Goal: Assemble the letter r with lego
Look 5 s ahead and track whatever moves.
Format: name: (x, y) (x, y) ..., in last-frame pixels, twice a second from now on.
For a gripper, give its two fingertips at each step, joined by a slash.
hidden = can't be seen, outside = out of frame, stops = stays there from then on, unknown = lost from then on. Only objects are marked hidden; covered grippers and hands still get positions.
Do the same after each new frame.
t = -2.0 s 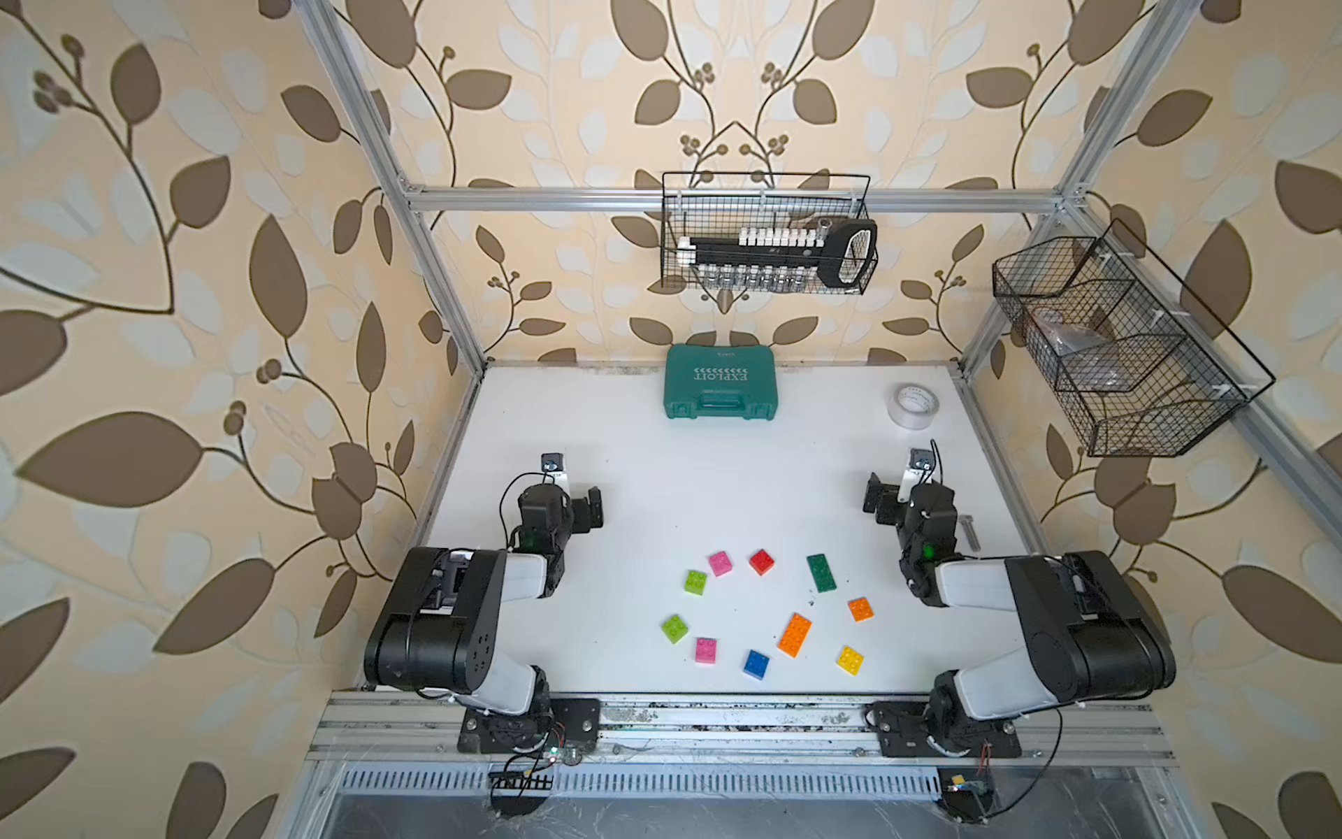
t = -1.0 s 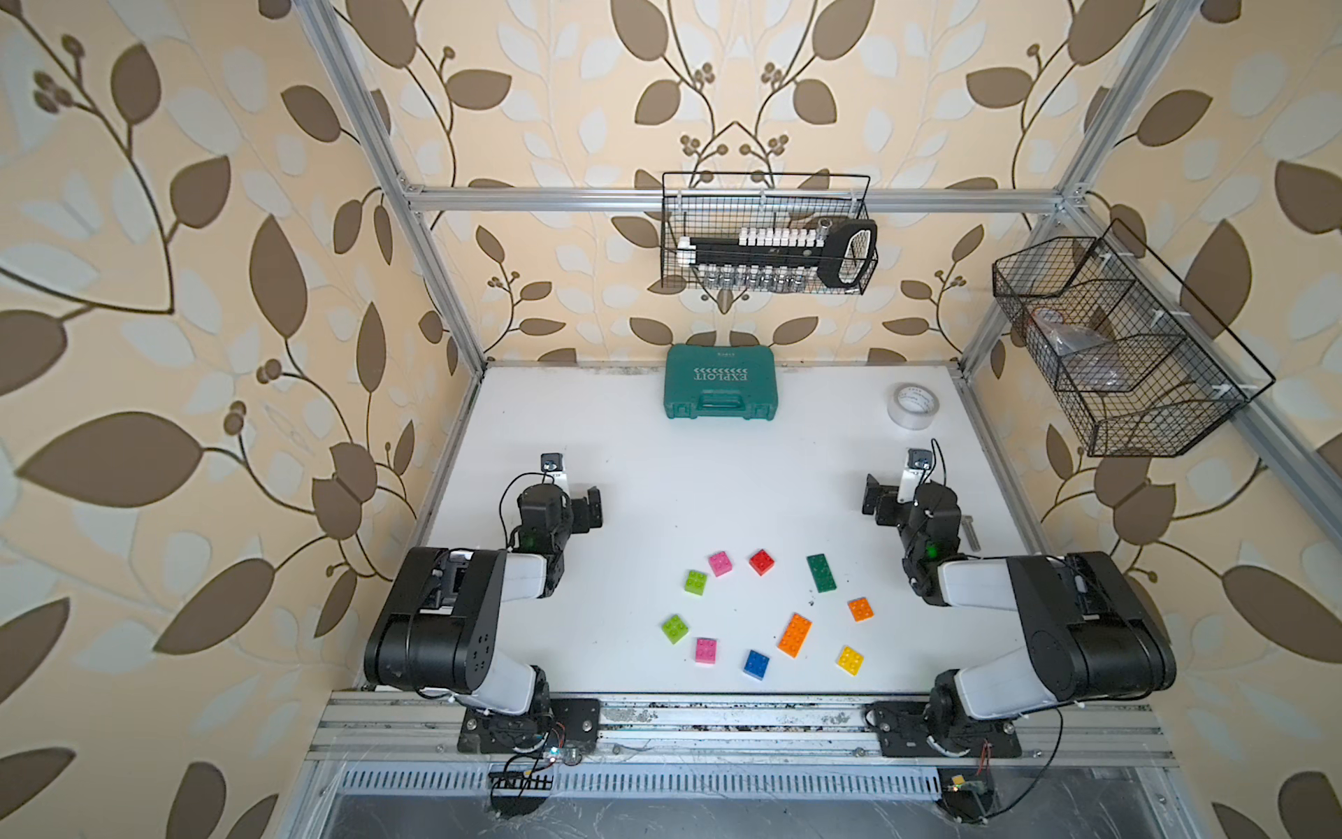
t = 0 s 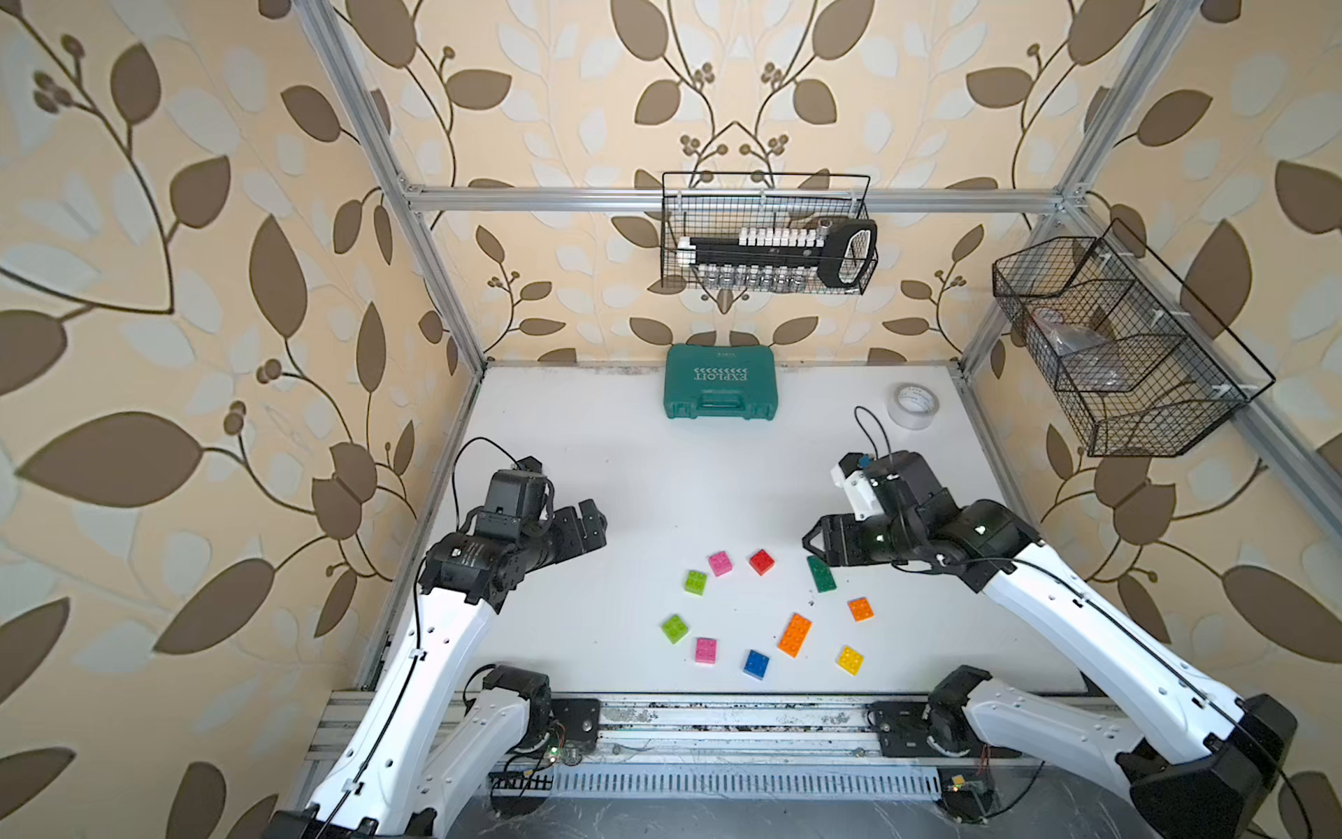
robot's right gripper: (806, 542)/(839, 541) (733, 583)/(769, 574) (706, 575)/(735, 565) (708, 567)/(736, 556) (714, 565)/(739, 554) (715, 566)/(735, 557) (722, 564)/(732, 559) (701, 558)/(710, 550) (690, 582)/(696, 571) stops

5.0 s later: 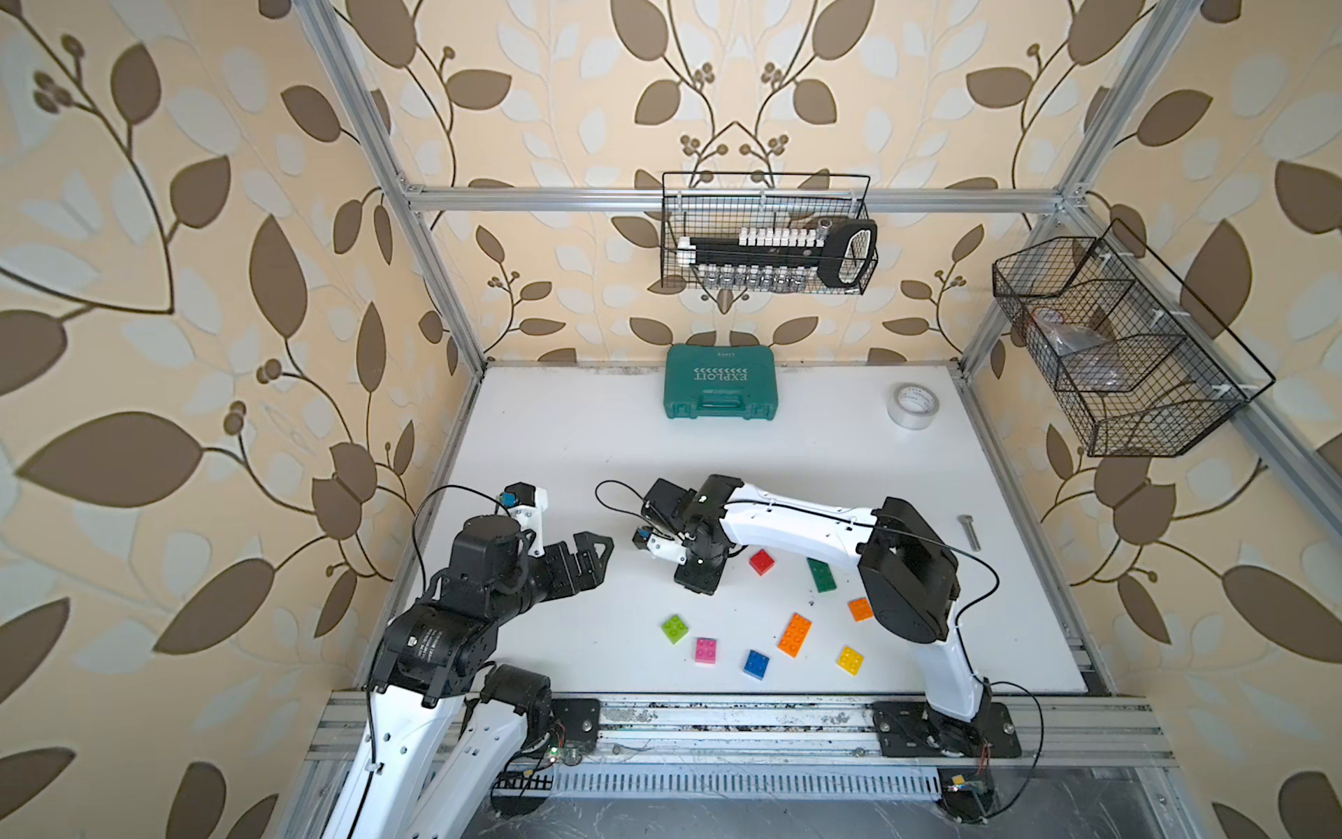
robot's right gripper: (697, 586)/(701, 575) (695, 580)/(700, 569) (694, 582)/(697, 570) (693, 582)/(696, 570) (692, 582)/(695, 570) (691, 577)/(695, 566) (688, 569)/(693, 558) (678, 556)/(684, 546) (669, 550)/(676, 540) (676, 571)/(691, 554) (745, 531)/(765, 520)

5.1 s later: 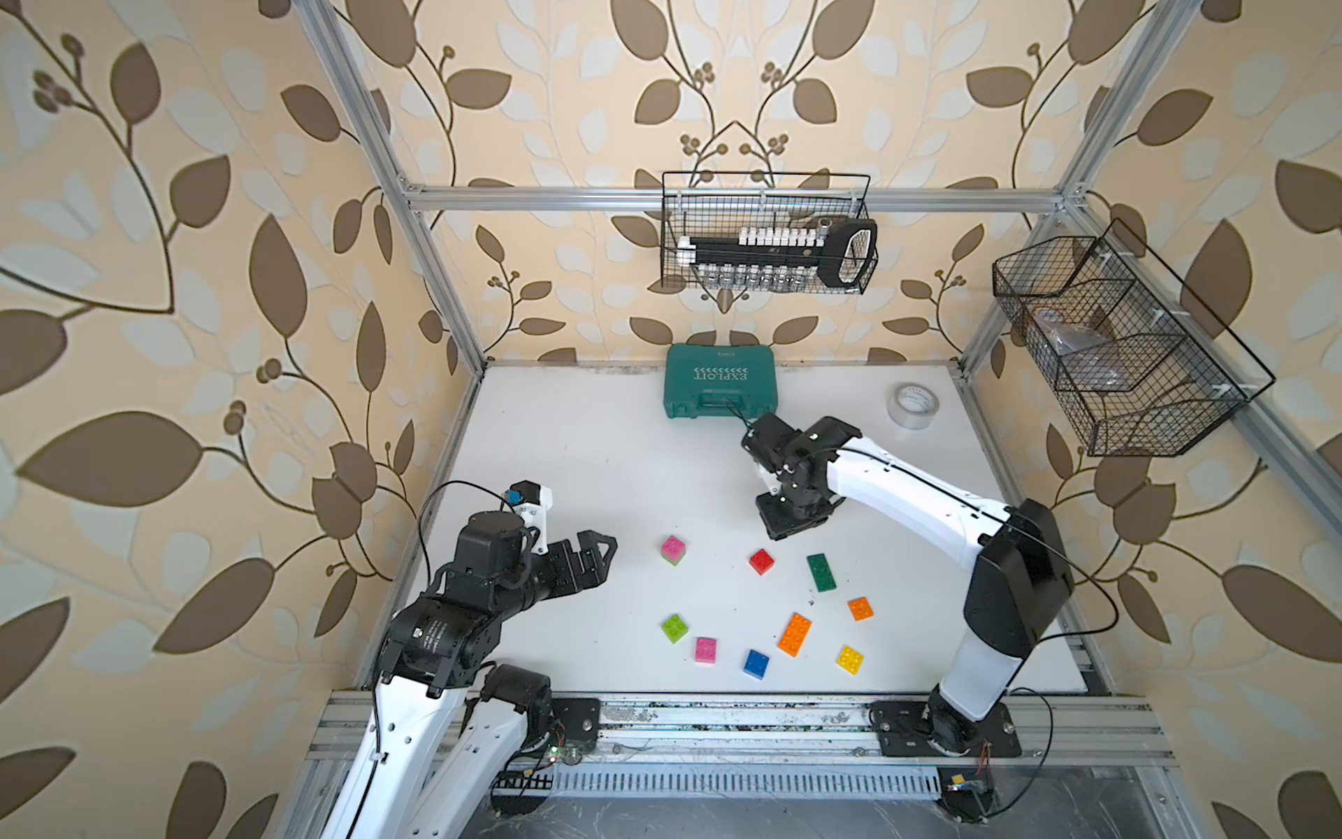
small orange square lego brick: (860, 608) (860, 608) (860, 608) (859, 608) (849, 601) (823, 584) stops
robot's left gripper: (563, 556)/(615, 543) (563, 556)/(615, 543) (564, 556)/(615, 543) (567, 554)/(617, 542) (567, 554)/(617, 542) (567, 554)/(618, 542) (568, 554)/(618, 542) (568, 554)/(618, 542) (568, 554)/(618, 542) (570, 554)/(620, 542) (616, 574)/(663, 577)
robot's right gripper: (772, 535)/(793, 527) (797, 559)/(822, 553) (841, 585)/(869, 586) (855, 614)/(882, 619) (842, 605)/(863, 608) (804, 581)/(825, 581) (792, 546)/(816, 543) (797, 545)/(820, 542) (800, 558)/(821, 554) stops

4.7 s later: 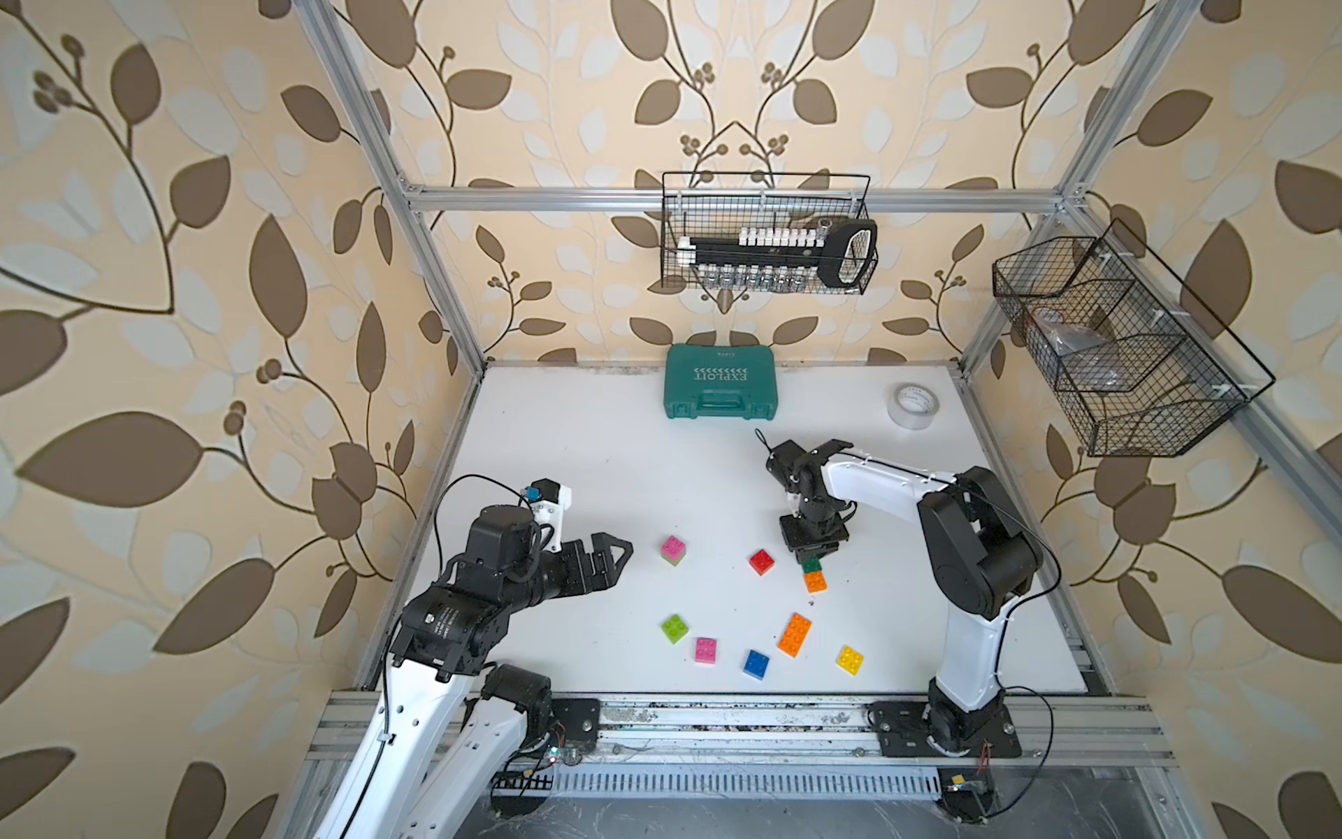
robot's left gripper: (582, 557)/(631, 548) (631, 587)/(677, 599) stops

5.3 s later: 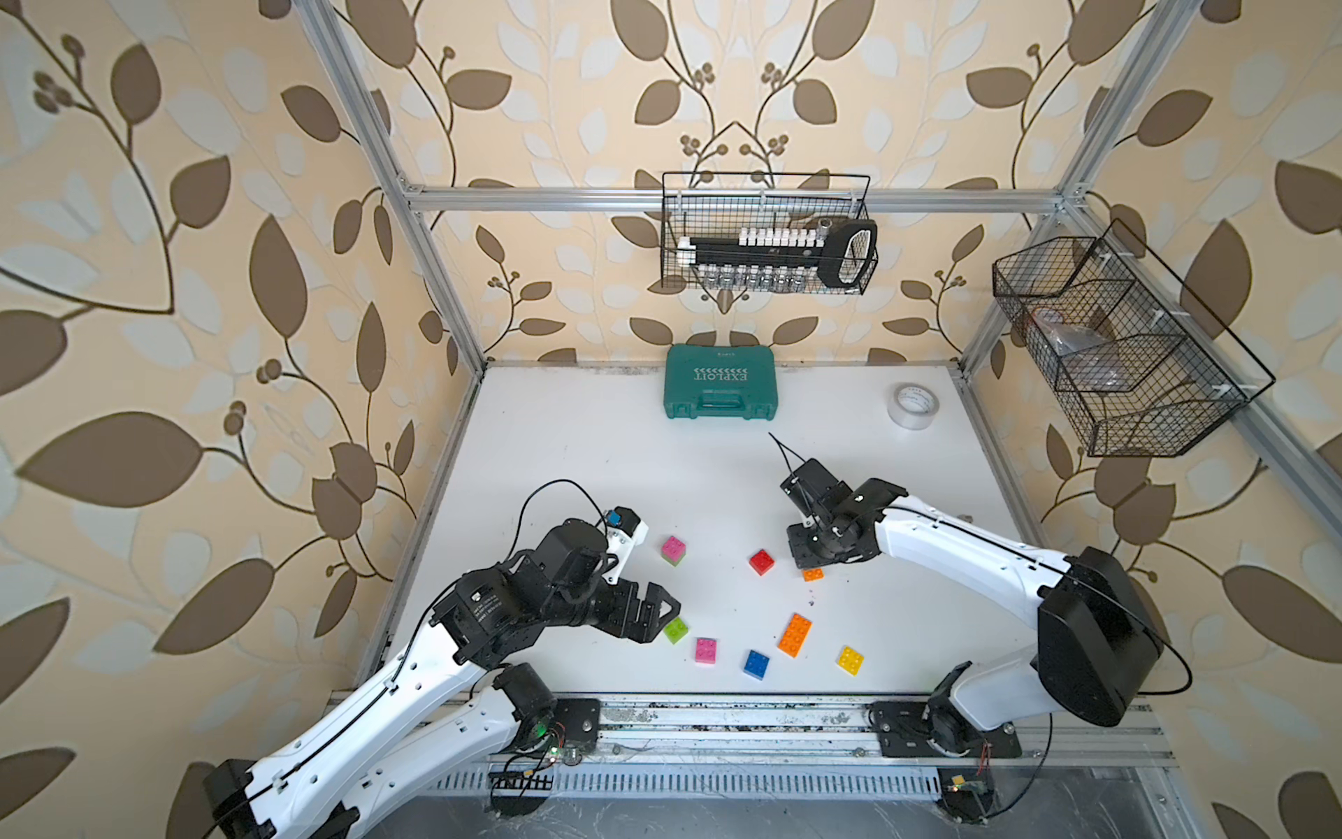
small orange square lego brick: (809, 571) (798, 576) (787, 582) stops
robot's right gripper: (801, 554)/(813, 551) (760, 569)/(769, 563) (768, 574)/(777, 566) (769, 573)/(778, 566) (765, 570)/(774, 563) (766, 570)/(775, 563) (766, 570)/(775, 562) (766, 570)/(775, 563) (766, 569)/(776, 562) (764, 574)/(781, 560) (766, 561)/(779, 553)

